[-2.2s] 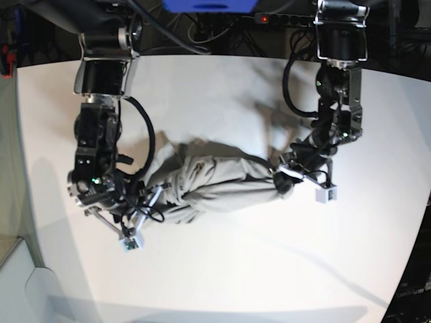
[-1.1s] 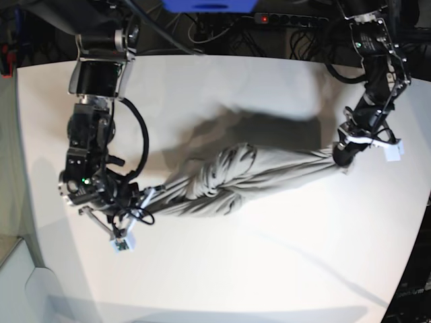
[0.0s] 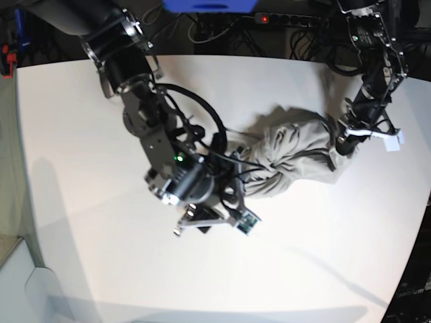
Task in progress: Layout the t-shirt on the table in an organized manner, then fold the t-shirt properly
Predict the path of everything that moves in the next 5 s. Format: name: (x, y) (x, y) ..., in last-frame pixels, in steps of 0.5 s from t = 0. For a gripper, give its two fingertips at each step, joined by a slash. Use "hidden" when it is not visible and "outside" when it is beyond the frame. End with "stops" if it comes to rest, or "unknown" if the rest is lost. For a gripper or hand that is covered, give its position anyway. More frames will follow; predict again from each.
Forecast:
grey t-shirt: (277, 158) (277, 158) (272, 171) (267, 184) (252, 203) (236, 218) (239, 187) (240, 174) stops
robot's left gripper: (343, 154)/(342, 154) (335, 152)/(334, 153) (335, 152)/(334, 153) (341, 155)/(340, 155) (365, 167)/(364, 168) (374, 161)/(373, 161) (362, 136)/(362, 137) (333, 124)/(329, 128) (320, 161)/(311, 169) (268, 182)/(252, 187) (272, 170)/(255, 174)
robot's right gripper: (236, 190)/(219, 210) (261, 188)/(248, 208) (260, 179)/(247, 196) (240, 208)/(238, 210) (199, 247)/(196, 249) (161, 268)/(159, 269) (173, 227)/(170, 229) (179, 211)/(176, 212) (185, 206)/(183, 208) (202, 204)/(200, 206) (201, 205)/(199, 207)

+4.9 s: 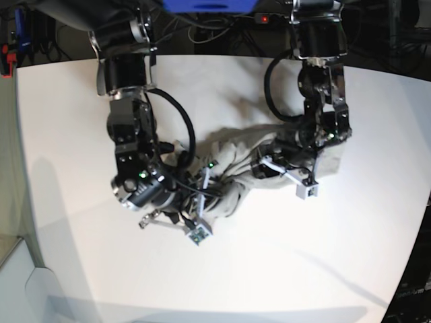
grey t-shirt: (242, 172) (242, 172) (237, 180) (229, 189) (226, 192) (226, 192) (225, 192) (224, 192) (231, 193) (244, 187) (257, 172)
robot's left gripper: (274, 173)/(257, 176) (265, 169)/(261, 170) (272, 181)/(271, 181) (328, 179)/(328, 179) (354, 174)/(354, 174) (305, 214)/(278, 217) (277, 212)/(244, 210) (262, 199)/(247, 198) (288, 202)/(287, 202) (337, 176)/(335, 176) (358, 153)/(356, 153)
robot's right gripper: (201, 205)/(199, 206) (201, 205)/(199, 207) (196, 206)/(194, 207) (174, 220)/(172, 221) (162, 219)/(160, 220) (172, 212)/(169, 213) (171, 214)/(169, 215) (172, 215)/(169, 216) (165, 215)/(162, 217) (147, 221)/(144, 222) (141, 218)/(139, 219)

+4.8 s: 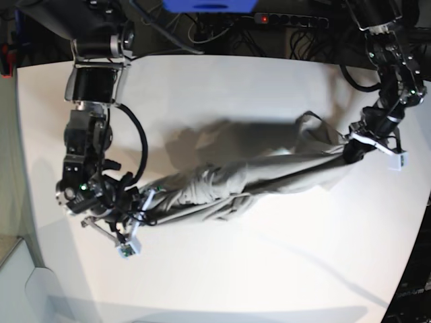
grey t-shirt: (253, 177) (263, 164) (258, 148) (261, 137) (259, 135) (259, 135) (259, 135) (259, 136) (258, 138) (257, 140) (253, 151)
robot's left gripper: (353, 159)/(352, 160) (372, 139)/(371, 140) (360, 122)/(359, 123) (340, 130)/(339, 130) (341, 145)/(317, 144) (299, 161)/(275, 153) (296, 144)/(273, 137) (275, 144)/(273, 144) (274, 147)/(272, 146) (277, 149)/(275, 149) (275, 151)/(273, 151)
robot's right gripper: (142, 219)/(140, 220) (138, 212)/(136, 213) (143, 187)/(141, 188) (167, 172)/(150, 184) (198, 164)/(182, 185) (201, 181)/(187, 202) (203, 174)/(192, 195) (213, 162)/(205, 185) (225, 143)/(220, 165) (215, 165)/(214, 168) (187, 199)/(185, 201)

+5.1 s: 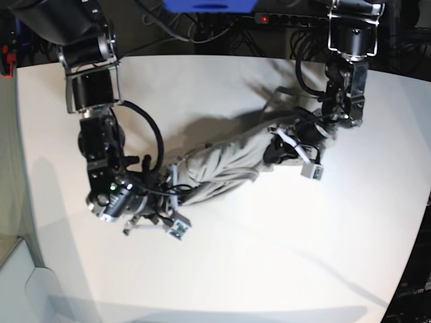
grey t-shirt: (253, 153) (249, 148) (246, 143) (243, 141) (251, 148) (256, 148) (255, 153) (250, 165) (241, 179) (222, 197) (222, 197)
robot's left gripper: (274, 151)/(272, 151) (278, 149)/(276, 149) (284, 139)/(282, 138) (285, 144)/(284, 143) (283, 157)/(281, 156) (298, 155)/(296, 154) (297, 155)/(295, 154) (296, 148)/(294, 147) (307, 145)/(306, 144) (337, 138)/(337, 138) (326, 187)/(324, 186)
robot's right gripper: (173, 204)/(171, 206) (105, 221)/(104, 222) (141, 209)/(137, 213) (143, 202)/(140, 205) (183, 188)/(180, 192) (223, 162)/(215, 188) (243, 161)/(235, 184) (226, 177)/(224, 180) (183, 207)/(182, 209) (156, 223)/(155, 224) (164, 220)/(162, 222)

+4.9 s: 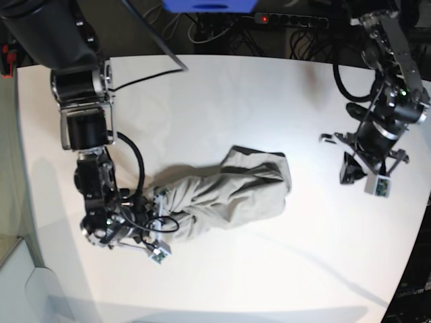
grey t-shirt: (222, 197) (222, 197) (222, 197) (221, 197) (221, 197) (215, 196) (222, 194) (263, 179) (264, 178) stops
robot's left gripper: (343, 177)/(342, 177) (302, 197)/(265, 185) (278, 194)/(244, 188) (272, 199)/(238, 196) (272, 198)/(238, 196) (256, 190)/(253, 189) (282, 192)/(279, 192) (312, 180)/(309, 180) (311, 177)/(308, 176) (301, 172)/(298, 172) (305, 172)/(302, 172)
robot's right gripper: (161, 220)/(159, 222) (163, 215)/(162, 216) (163, 211)/(162, 212) (163, 205)/(161, 207) (163, 205)/(161, 207) (163, 206)/(161, 207) (141, 216)/(139, 217) (99, 210)/(98, 211) (193, 195)/(180, 221) (248, 196)/(235, 224) (258, 191)/(245, 217)

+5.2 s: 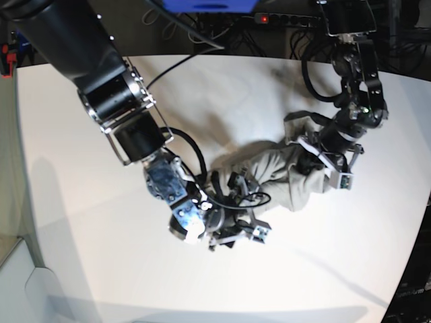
grey t-shirt: (265, 175) (270, 174) (275, 172) (273, 174) (293, 161) (305, 155) (301, 164) (291, 170) (287, 171) (280, 168) (276, 178)
robot's left gripper: (305, 171)/(302, 171) (310, 170)/(307, 170) (314, 171)/(311, 171) (320, 162)/(316, 162) (340, 152)/(337, 151) (350, 144)/(347, 144) (348, 176)/(345, 176) (330, 188)/(327, 187) (326, 188)/(322, 187) (327, 180)/(323, 179) (343, 172)/(340, 171)
robot's right gripper: (258, 196)/(246, 222) (252, 194)/(239, 217) (238, 198)/(236, 201) (217, 222)/(215, 225) (181, 246)/(181, 247) (154, 242)/(153, 243) (207, 206)/(195, 224) (237, 173)/(228, 192) (246, 161)/(238, 180) (233, 177)/(232, 179) (196, 213)/(194, 214)

